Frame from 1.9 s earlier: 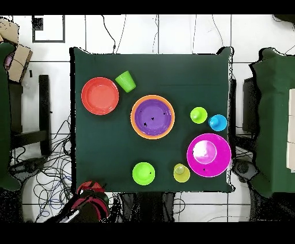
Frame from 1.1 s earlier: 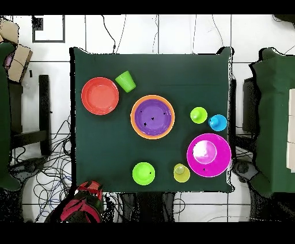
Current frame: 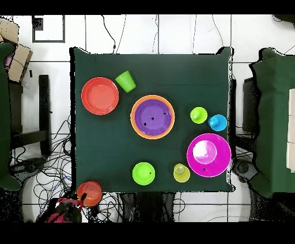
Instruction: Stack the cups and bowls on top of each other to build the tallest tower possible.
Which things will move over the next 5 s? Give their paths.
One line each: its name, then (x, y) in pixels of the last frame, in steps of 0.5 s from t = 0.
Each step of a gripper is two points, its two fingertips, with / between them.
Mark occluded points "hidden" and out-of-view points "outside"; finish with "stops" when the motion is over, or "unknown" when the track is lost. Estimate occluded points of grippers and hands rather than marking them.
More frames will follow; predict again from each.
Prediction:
red cup: (89, 194) (89, 194) (89, 194) (89, 194) (89, 194) (89, 194) (89, 192) (90, 183) (92, 171) (90, 170) (89, 171)
gripper: (77, 191)/(86, 192) (56, 216)/(66, 215) (61, 226)/(70, 225) (76, 218)/(83, 217) (84, 215)/(91, 215) (90, 214)/(97, 214) (91, 207)/(98, 207) (82, 191)/(90, 192) (81, 178)/(89, 181) (73, 177)/(81, 179) (67, 181)/(76, 182)

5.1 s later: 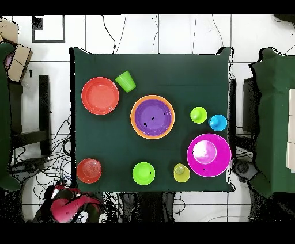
gripper: (67, 180)/(76, 182) (82, 172)/(91, 175) (98, 165)/(106, 169) (101, 160)/(108, 164) (101, 159)/(108, 163) (94, 160)/(102, 164) (89, 165)/(98, 169) (86, 177)/(94, 180) (80, 194)/(88, 194) (88, 197)/(96, 198) (91, 185)/(99, 188)

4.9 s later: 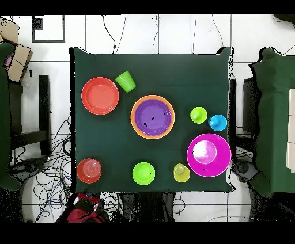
gripper: (90, 189)/(98, 191) (89, 182)/(98, 185) (93, 183)/(101, 187) (104, 184)/(111, 188) (106, 179)/(113, 183) (98, 174)/(105, 179) (95, 171)/(102, 176) (90, 165)/(98, 170) (89, 158)/(97, 163) (94, 158)/(101, 163) (94, 156)/(101, 161)

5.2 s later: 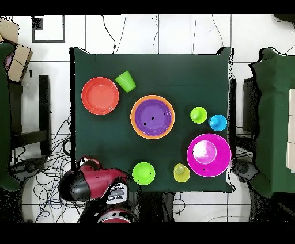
gripper: (93, 156)/(100, 161) (90, 158)/(97, 163) (89, 161)/(96, 166) (85, 170)/(94, 173) (89, 180)/(97, 183) (95, 181)/(102, 185) (103, 190)/(109, 198) (105, 184)/(110, 192) (109, 171)/(114, 179) (108, 165)/(112, 173) (105, 164)/(109, 172)

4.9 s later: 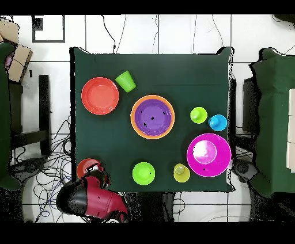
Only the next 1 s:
gripper: (105, 164)/(110, 172) (104, 162)/(109, 170) (102, 159)/(106, 167)

